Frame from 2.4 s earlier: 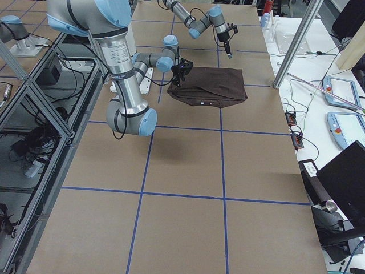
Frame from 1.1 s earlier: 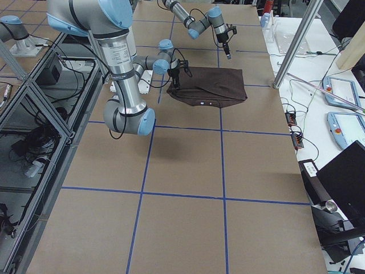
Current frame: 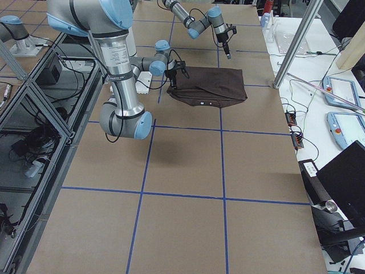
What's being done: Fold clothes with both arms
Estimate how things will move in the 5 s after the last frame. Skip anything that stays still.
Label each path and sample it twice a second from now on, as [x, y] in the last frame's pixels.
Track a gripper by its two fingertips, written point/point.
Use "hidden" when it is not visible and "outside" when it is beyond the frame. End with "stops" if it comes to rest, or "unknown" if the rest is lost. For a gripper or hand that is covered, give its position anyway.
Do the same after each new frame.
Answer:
robot's right gripper: [176, 89]/[176, 89] [178, 86]/[178, 89] [178, 87]/[179, 90] [177, 88]/[177, 88] [177, 88]/[177, 88] [172, 91]/[172, 91] [171, 92]/[171, 93] [172, 89]/[171, 93] [175, 88]/[171, 92] [175, 92]/[172, 96] [176, 95]/[172, 99]

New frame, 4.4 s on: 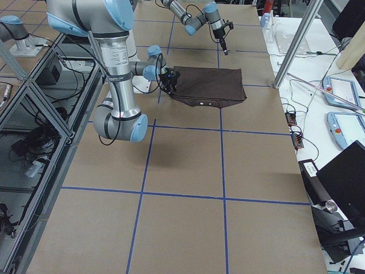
robot's left gripper: [226, 53]/[227, 55] [226, 53]/[227, 55] [226, 53]/[226, 54] [226, 52]/[226, 54] [224, 51]/[225, 53] [204, 55]/[206, 55] [181, 63]/[183, 65] [176, 66]/[177, 68] stops

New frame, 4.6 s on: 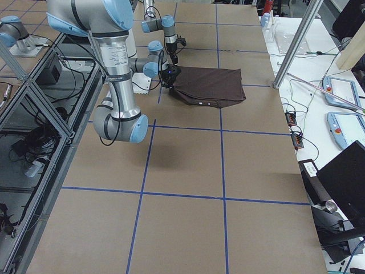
dark brown shirt: [208, 86] [205, 84] [201, 82] [199, 81] [202, 82] [206, 83] [209, 82] [213, 83] stops
robot's left gripper: [175, 66]/[176, 69] [175, 68]/[175, 69] [172, 58]/[172, 58] [167, 51]/[167, 51] [173, 49]/[173, 49] [193, 50]/[193, 50] [213, 53]/[213, 53] [232, 58]/[232, 59] [234, 53]/[237, 57] [230, 36]/[229, 40] [222, 15]/[218, 19]
robot's right gripper: [173, 90]/[173, 90] [173, 90]/[173, 90] [172, 87]/[172, 87] [169, 81]/[169, 81] [173, 76]/[173, 76] [193, 75]/[192, 75] [213, 79]/[213, 80] [239, 84]/[236, 87] [248, 82]/[240, 92] [242, 109]/[236, 121] [227, 149]/[225, 165]

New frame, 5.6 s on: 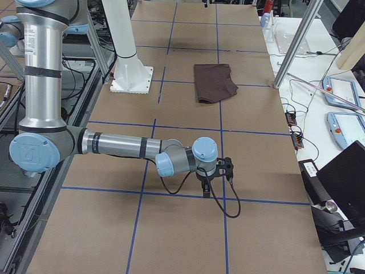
robot's left gripper: [210, 5]/[206, 8] [207, 2]/[204, 6] outside outside outside outside outside stops
robot's right gripper: [206, 174]/[208, 193] [198, 180]/[199, 200] [201, 177]/[203, 198] [202, 169]/[204, 190] [203, 167]/[206, 187] [203, 166]/[207, 185] [204, 166]/[208, 186] [205, 165]/[209, 184] stops

